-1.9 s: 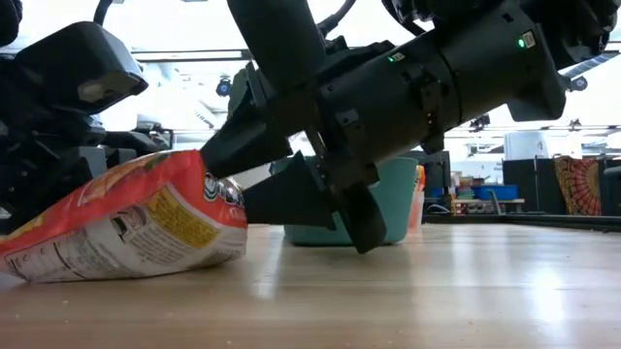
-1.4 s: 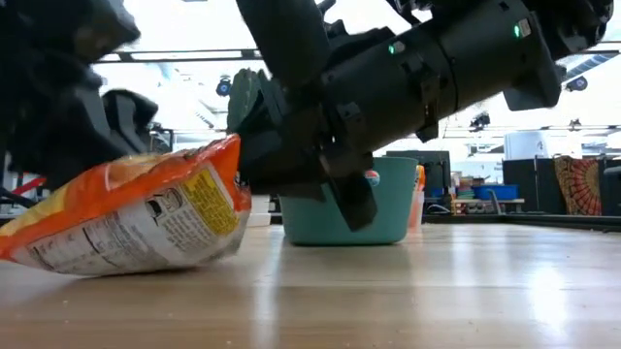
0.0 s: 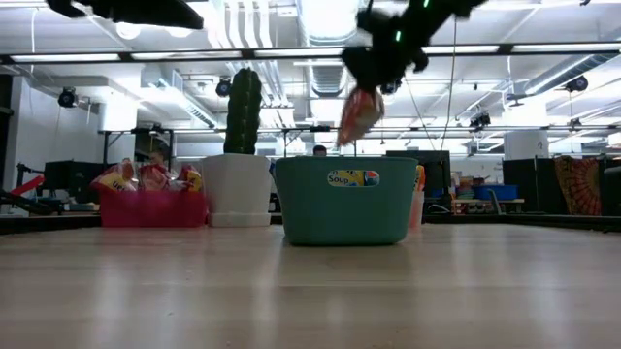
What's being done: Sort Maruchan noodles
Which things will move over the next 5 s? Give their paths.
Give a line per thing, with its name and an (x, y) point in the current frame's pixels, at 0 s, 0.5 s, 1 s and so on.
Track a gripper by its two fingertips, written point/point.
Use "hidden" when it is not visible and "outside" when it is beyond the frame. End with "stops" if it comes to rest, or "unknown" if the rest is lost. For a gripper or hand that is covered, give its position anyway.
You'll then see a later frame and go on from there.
orange ramen packet: (360, 114) (364, 163) (363, 167) (362, 172) (362, 175) (362, 175) hidden hidden hidden hidden hidden
robot's left gripper: (203, 22)/(203, 22) (216, 36)/(216, 36) (219, 45)/(219, 45) (220, 45)/(220, 45) (220, 45)/(220, 45) (220, 45)/(220, 45) (220, 45)/(220, 45) (219, 46)/(219, 46) (224, 24)/(224, 24) (6, 116)/(6, 116) outside
robot's right gripper: (361, 91)/(361, 91) (362, 137)/(362, 137) (355, 172)/(355, 172) (352, 174)/(356, 172) (356, 120)/(362, 120) (353, 159)/(353, 159) (352, 167)/(352, 167) (347, 180)/(347, 180) (356, 95)/(356, 95) (551, 83)/(551, 83) outside

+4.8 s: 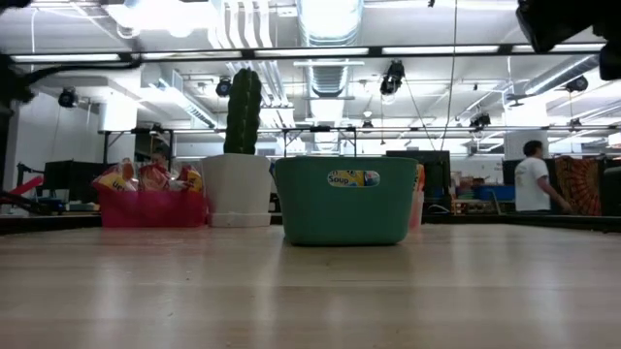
blue and yellow ramen packet: hidden hidden hidden (80, 234) (124, 238) (123, 244) (128, 252) (131, 255) (127, 254) (103, 245) (87, 234)
robot's left gripper: outside outside outside (32, 229)/(32, 229) (80, 184)/(80, 184) (161, 163)/(161, 163) (87, 160)/(87, 160) (65, 240)/(65, 240) (69, 245)/(69, 245) (96, 232)/(96, 232) (97, 231)/(97, 231)
robot's right gripper: outside outside (523, 144)/(524, 148) (420, 174)/(444, 217) (343, 133)/(377, 193) (331, 125)/(365, 184) (307, 127)/(348, 186) (259, 181)/(314, 247) (234, 175)/(287, 243) (161, 159)/(223, 233) (155, 166)/(184, 198)

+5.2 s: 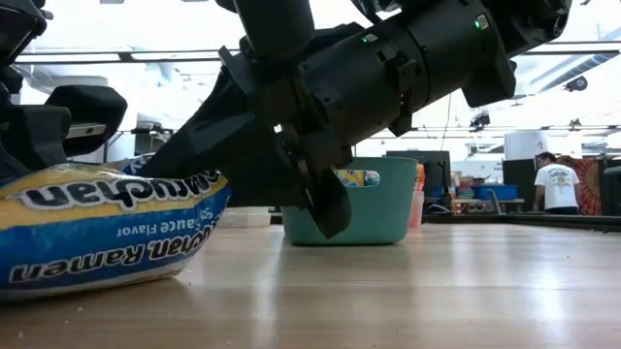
blue and yellow ramen packet: (85, 231) (183, 152) (281, 74) (342, 124) (334, 160) (333, 168) (334, 170) stops
robot's left gripper: (94, 229)/(94, 229) (84, 117)/(84, 117) outside outside outside outside outside outside (210, 6)/(210, 6) (208, 1)/(208, 1) (191, 17)/(191, 17)
robot's right gripper: (158, 167)/(174, 185) (189, 52)/(192, 59) (303, 3)/(304, 6) (342, 97)/(341, 98) (338, 147)/(337, 147) (335, 145)/(334, 145) (337, 136)/(333, 135) (377, 4)/(384, 48) outside outside (437, 20)/(437, 21)

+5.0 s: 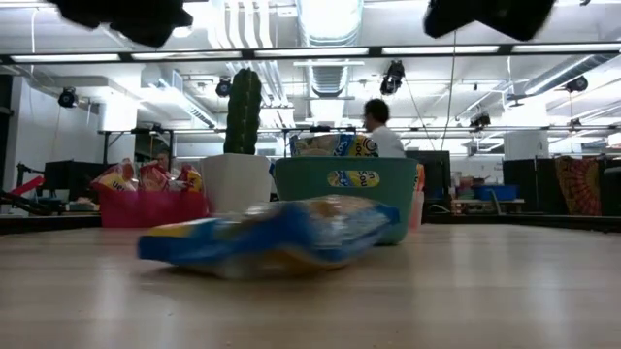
blue and yellow ramen packet: (270, 238) (264, 238) (267, 237) (267, 234) (251, 224) (234, 215) (225, 147) (291, 46) (330, 24) (339, 98) (346, 131)
robot's left gripper: (191, 17)/(191, 17) (163, 212)/(163, 212) (171, 247)/(171, 247) (183, 244)/(183, 244) (188, 243)/(188, 243) (179, 237)/(179, 237) (168, 71)/(168, 71) outside outside (259, 58)/(259, 58) (289, 74)/(289, 74)
robot's right gripper: (437, 20)/(437, 21) (457, 164)/(464, 172) (407, 166)/(438, 213) (326, 176)/(365, 238) (238, 167)/(280, 225) (239, 184)/(256, 204) (245, 118)/(247, 121) (304, 9)/(304, 12) (341, 4)/(340, 4) (340, 96)/(340, 95) (347, 111)/(345, 110)

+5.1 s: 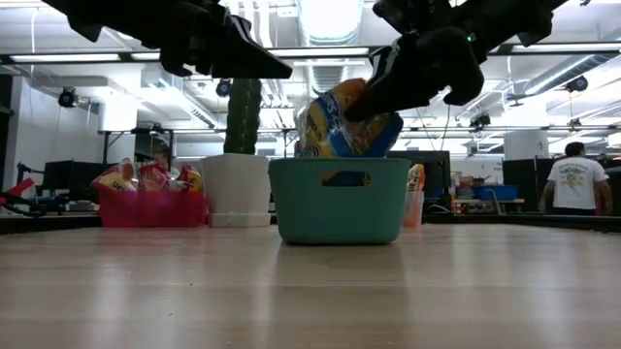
blue and yellow ramen packet: (347, 135) (347, 145) (339, 149) (333, 156) (338, 161) (342, 169) stops
robot's left gripper: (290, 73)/(290, 73) (290, 77)/(290, 77) (318, 112)/(318, 112) (321, 106)/(321, 106) (317, 99)/(317, 99) (311, 109)/(311, 109) (246, 57)/(246, 57) (177, 62)/(177, 62) (165, 81)/(165, 81) (166, 89)/(166, 89) (168, 93)/(168, 93)
robot's right gripper: (347, 111)/(344, 110) (370, 96)/(367, 98) (374, 130)/(374, 130) (375, 159)/(375, 159) (348, 85)/(348, 85) (363, 144)/(363, 144) (362, 72)/(362, 72) (403, 78)/(403, 78) (452, 71)/(452, 71) (488, 45)/(488, 45) (485, 89)/(485, 89)

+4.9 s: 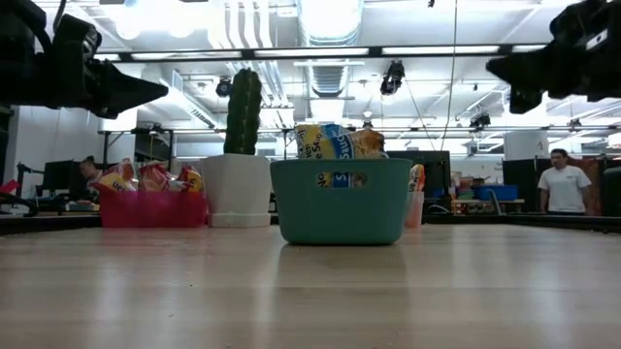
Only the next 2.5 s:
robot's right gripper: (484, 80)/(484, 80) (487, 101)/(487, 101) stops

